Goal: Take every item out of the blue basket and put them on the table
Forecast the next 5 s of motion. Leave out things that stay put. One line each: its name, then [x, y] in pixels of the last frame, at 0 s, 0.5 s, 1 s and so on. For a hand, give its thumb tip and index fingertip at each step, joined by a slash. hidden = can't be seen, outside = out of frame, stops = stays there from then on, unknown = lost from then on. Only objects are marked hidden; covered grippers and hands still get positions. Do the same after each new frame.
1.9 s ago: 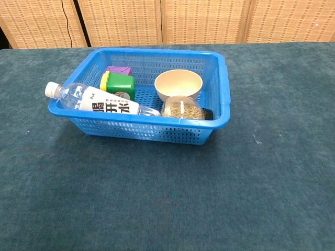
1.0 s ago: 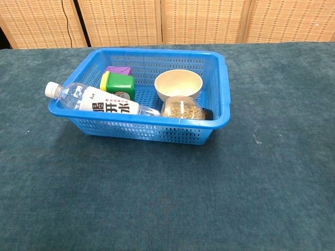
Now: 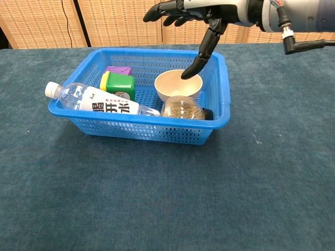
clear jar of grains: [185, 113] [185, 113] [185, 113] [177, 113] [166, 92] [187, 41] [297, 40] [330, 94] [332, 106] stops
beige bowl: [178, 87] [178, 87] [178, 87] [187, 89] stops
clear water bottle with white label: [104, 105] [104, 105] [104, 105] [97, 102] [88, 99] [84, 97] stops
right robot hand: [183, 77]/[144, 20] [184, 104]/[149, 58] [204, 118]/[163, 86] [197, 117]/[165, 94] [185, 95]/[162, 72] [205, 41]/[184, 16] [311, 29]/[295, 15] [317, 65]/[299, 48] [276, 45]/[256, 11] [215, 73]/[182, 29] [201, 109]/[178, 81]

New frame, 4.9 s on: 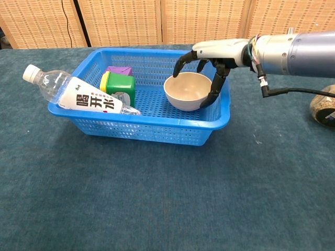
beige bowl: [188, 91] [189, 91] [191, 44] [243, 13] [298, 68] [285, 70] [284, 72] [288, 68] [277, 67] [280, 70] [282, 70]
clear water bottle with white label: [84, 97] [86, 97] [85, 97] [85, 97] [85, 97] [85, 97] [85, 97] [85, 97] [85, 97] [89, 82] [59, 21]
right robot hand: [201, 107]/[174, 76] [200, 117]/[191, 99] [194, 63]/[196, 51] [245, 22]/[246, 13] [268, 53]/[243, 12] outside outside outside outside outside outside
left robot hand: outside outside outside outside outside [24, 20]/[37, 0] [39, 78]/[73, 28] [57, 108]/[99, 49] [71, 109]/[107, 55] [77, 88]/[96, 58] outside

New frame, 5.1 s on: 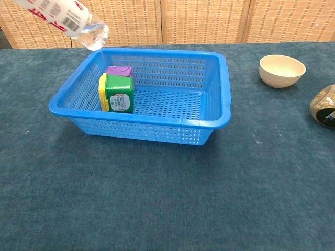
clear water bottle with white label: [51, 6] [16, 14] [58, 34] [102, 51] [108, 56] stops
green container with yellow lid: [117, 93] [117, 93] [117, 93] [117, 93] [117, 93] [117, 93] [117, 93] [119, 85] [113, 64] [51, 24] [24, 71]
left robot hand: outside outside [20, 5]/[31, 0] [33, 44]/[57, 11] [63, 90]/[95, 36] [96, 98]/[118, 50] [104, 102]/[122, 70] [109, 87]/[109, 68] [103, 66]/[99, 47] [41, 23]/[36, 0] [20, 68]/[28, 17]

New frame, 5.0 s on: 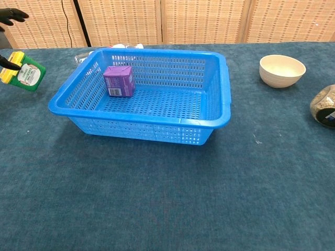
green container with yellow lid: [24, 71] [42, 76] stops
purple carton: [119, 81] [119, 81] [119, 81] [119, 81] [120, 81] [120, 82] [120, 82] [120, 83] [119, 87] [120, 83] [102, 42]
left robot hand: [20, 68]/[28, 17] [63, 67]/[86, 3] [115, 93]/[140, 48] [115, 97]/[138, 58] [115, 97]/[140, 61] [118, 94]/[139, 56] [113, 92]/[136, 55] [114, 97]/[133, 70] [124, 96]/[133, 79] [133, 87]/[133, 76] [116, 45]/[113, 31]

